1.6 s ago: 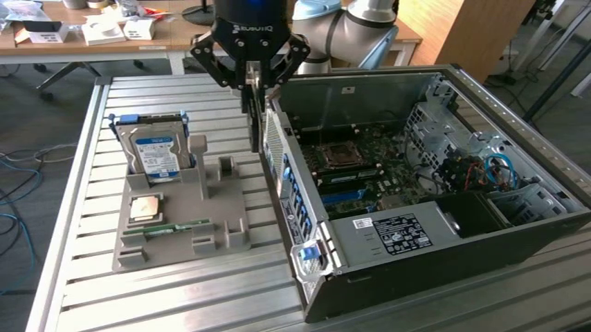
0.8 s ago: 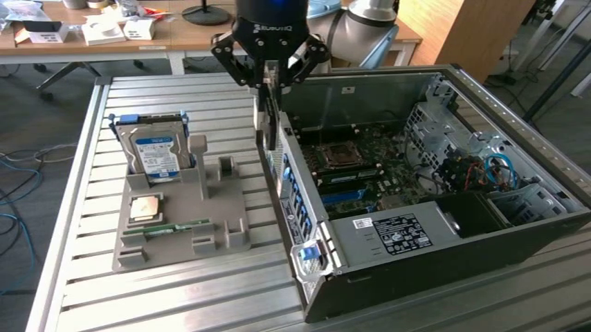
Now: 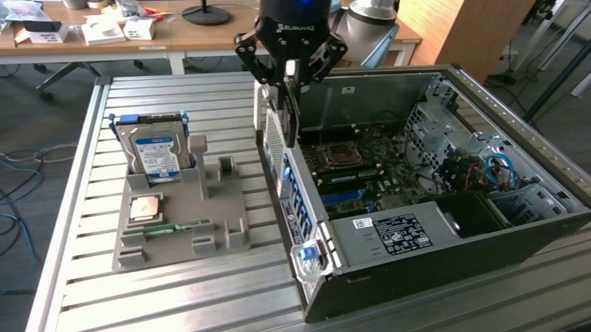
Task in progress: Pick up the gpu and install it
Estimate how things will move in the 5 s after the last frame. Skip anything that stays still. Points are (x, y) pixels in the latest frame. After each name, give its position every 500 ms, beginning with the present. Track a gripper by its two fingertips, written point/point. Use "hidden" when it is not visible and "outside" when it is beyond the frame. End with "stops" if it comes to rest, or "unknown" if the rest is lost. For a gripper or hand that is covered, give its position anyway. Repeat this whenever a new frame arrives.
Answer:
graphics card: (288, 109) (299, 108) (309, 107) (320, 105) (332, 104) (344, 103) (354, 102) (363, 101) (371, 100) (377, 99) (381, 99)
gripper: (293, 106)/(281, 106) (304, 104)/(292, 105) (315, 103)/(303, 103) (326, 102)/(314, 102) (337, 100)/(325, 101) (347, 99)/(336, 100) (356, 98)/(345, 98) (365, 97)/(355, 97) (373, 96)/(363, 96) (381, 95)/(370, 95) (389, 94)/(379, 94)

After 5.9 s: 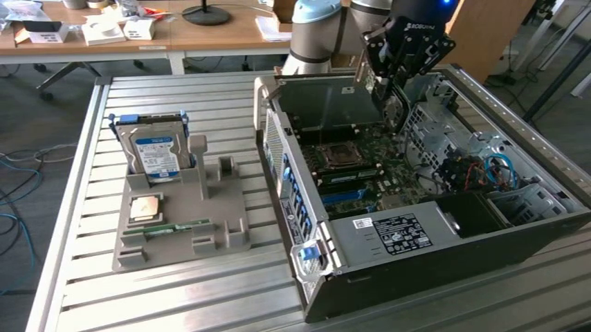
graphics card: (389, 98) (391, 97) (392, 97) (393, 97) (398, 96) (403, 96) (408, 95) stops
gripper: (392, 94)/(382, 94) (395, 93)/(385, 94) (396, 93)/(386, 94) (397, 93)/(387, 94) (404, 92)/(395, 93) (412, 91)/(402, 92) (414, 91)/(405, 92) (413, 93)/(404, 94) (413, 95)/(403, 96) (416, 95)/(407, 96) (419, 94)/(410, 95)

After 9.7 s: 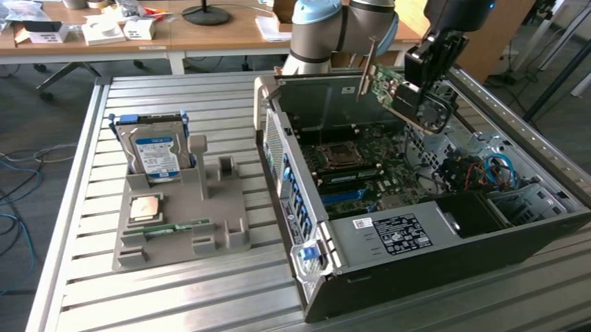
gripper: (419, 97)/(413, 100) (419, 97)/(414, 101) (419, 98)/(414, 102) (419, 98)/(415, 103) (420, 99)/(417, 104) (420, 99)/(418, 104) (420, 100)/(419, 105) (421, 100)/(420, 105) stops

